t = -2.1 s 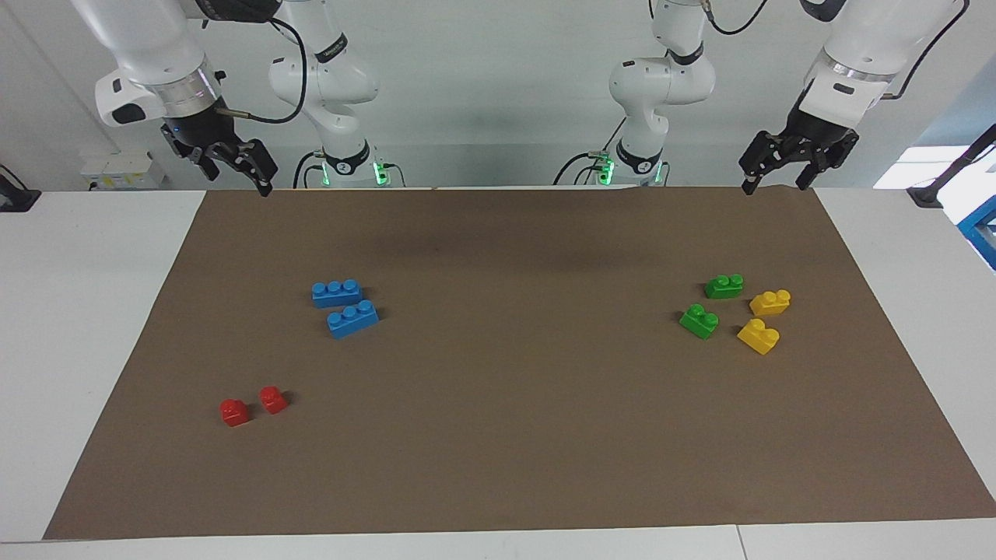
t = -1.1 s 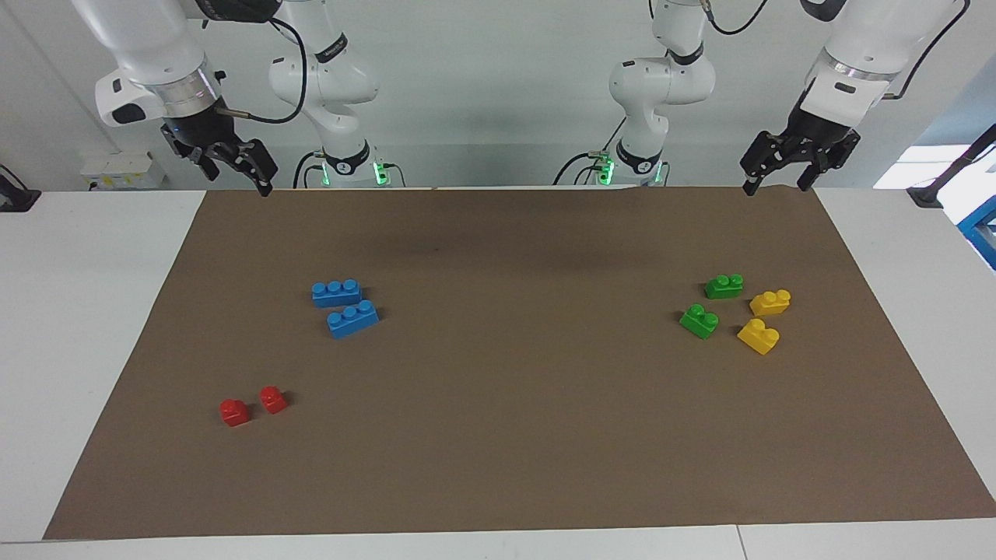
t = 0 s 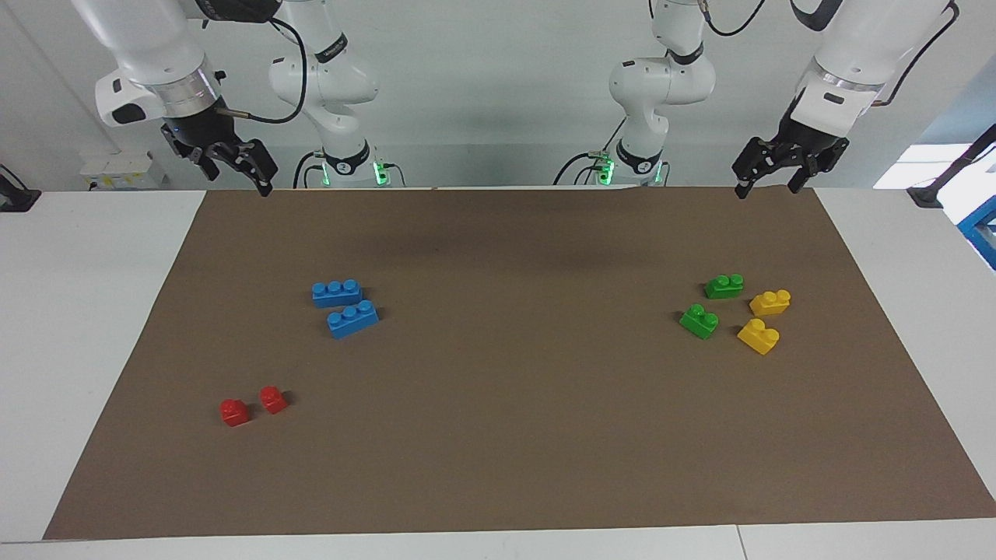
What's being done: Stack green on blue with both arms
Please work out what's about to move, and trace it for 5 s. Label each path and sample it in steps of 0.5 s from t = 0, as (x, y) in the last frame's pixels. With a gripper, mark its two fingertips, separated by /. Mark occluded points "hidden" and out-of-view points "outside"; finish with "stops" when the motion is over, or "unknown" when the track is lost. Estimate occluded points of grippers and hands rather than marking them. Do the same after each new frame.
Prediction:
robot's left gripper: (744, 194)/(793, 188) (744, 192)/(793, 187) (741, 217)/(785, 208) (717, 264)/(749, 248) (712, 313)/(732, 289) (717, 333)/(730, 306) (705, 338)/(719, 312) stops
robot's right gripper: (216, 176)/(265, 191) (216, 176)/(265, 191) (216, 176)/(265, 191) (216, 176)/(265, 191) (216, 176)/(265, 191) (216, 176)/(265, 191) (216, 176)/(265, 191) (204, 175)/(252, 192) (202, 183)/(250, 198) (253, 193)/(266, 225) (289, 244)/(292, 283)

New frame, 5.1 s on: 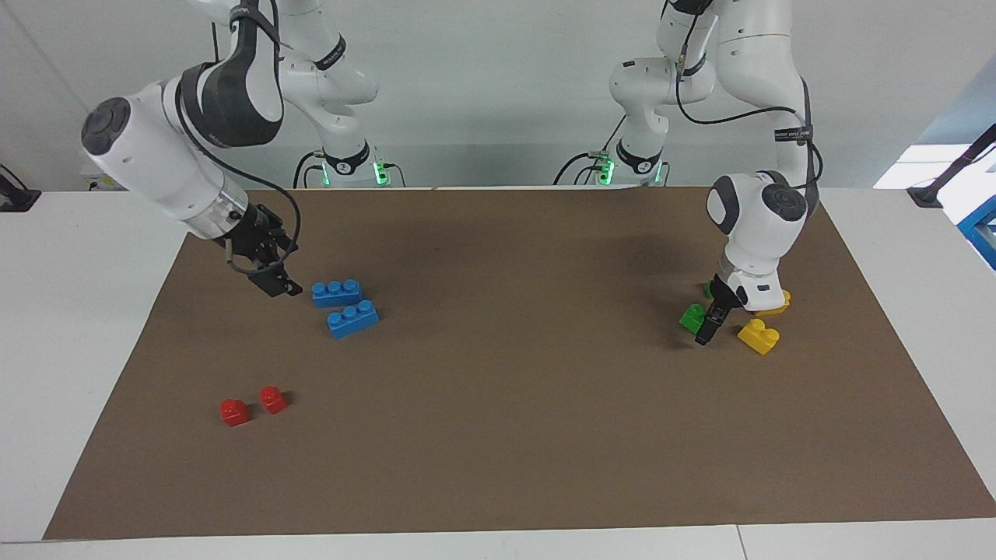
green brick: (699, 320) (699, 320) (699, 320) (703, 320) (700, 313) (671, 292) (644, 276) (633, 272) (608, 269) (565, 265) (549, 271)
blue brick: (353, 319) (353, 319) (353, 319) (353, 319) (353, 319) (360, 310) (404, 295) (470, 288) (491, 293) stops
robot's left gripper: (702, 343)/(716, 316) (701, 343)/(714, 315) (701, 336)/(707, 323) (702, 335)/(707, 325) (715, 330)/(718, 319) (677, 309)/(678, 295) (653, 289)/(651, 276) (646, 286)/(644, 273) (619, 281)/(616, 268) (572, 278)/(570, 266) (552, 285)/(549, 273)
robot's right gripper: (298, 259)/(303, 298) (308, 291)/(321, 327) (314, 300)/(327, 335) (320, 307)/(333, 340) (326, 311)/(340, 342) (334, 319)/(342, 334) (375, 297)/(380, 310) (453, 292)/(456, 304) (471, 297)/(474, 309) stops

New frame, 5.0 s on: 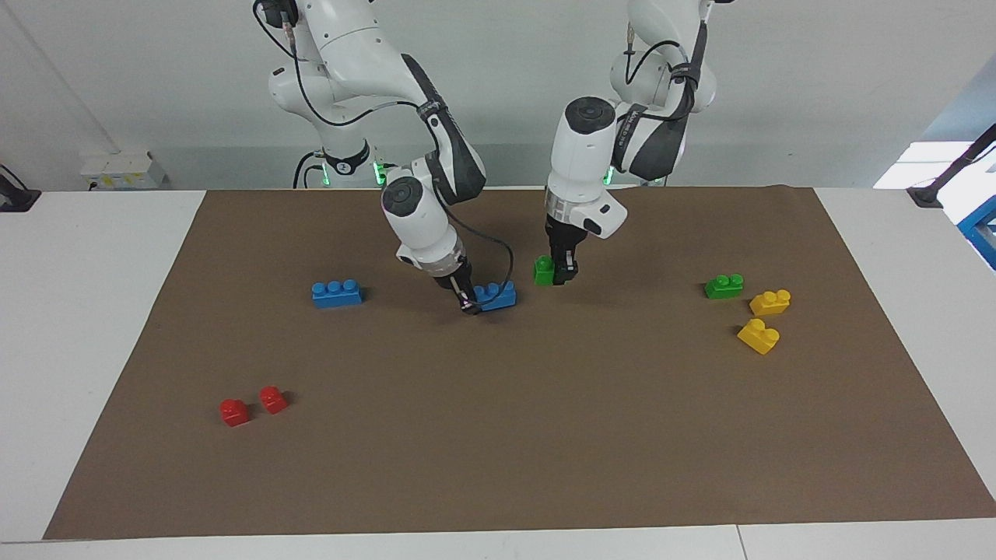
green brick: (549, 271) (520, 270) (508, 273) (505, 280) (502, 282) stops
robot's left gripper: (552, 285)/(549, 273) (528, 282)/(525, 270) (516, 287)/(514, 276) (514, 295)/(512, 283) (513, 296)/(510, 285) (504, 293)/(501, 282) (505, 298)/(502, 287) (504, 299)/(502, 287) (506, 305)/(501, 276) (540, 293)/(537, 262) (627, 307)/(625, 273)
robot's right gripper: (472, 301)/(477, 312) (470, 301)/(475, 312) (470, 302)/(474, 313) (469, 302)/(474, 313) (467, 300)/(473, 315) (462, 295)/(471, 319) (462, 295)/(471, 319) (462, 295)/(471, 319) (457, 296)/(465, 321) (436, 288)/(444, 316) (380, 266)/(401, 294)

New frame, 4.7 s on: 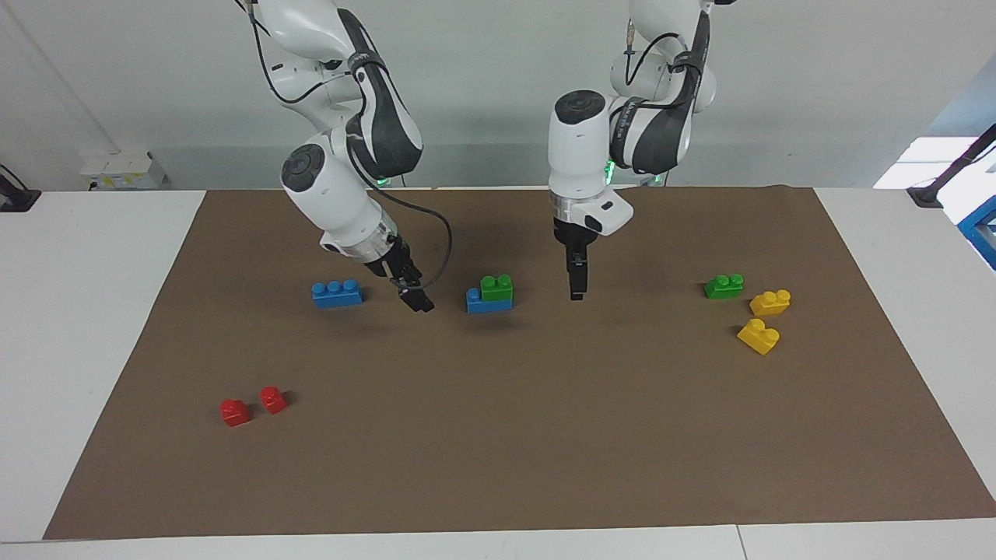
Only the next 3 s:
robot's left gripper: (578, 298)/(573, 266) (678, 302)/(681, 269) (755, 255)/(781, 233) (766, 214)/(811, 205) (770, 196)/(819, 190) (757, 207)/(806, 202) (760, 207)/(811, 202)
robot's right gripper: (418, 280)/(429, 308) (346, 253)/(377, 274) (255, 207)/(301, 212) (227, 171)/(279, 175) (225, 179)/(278, 184) (211, 178)/(266, 185) (210, 177)/(265, 185)

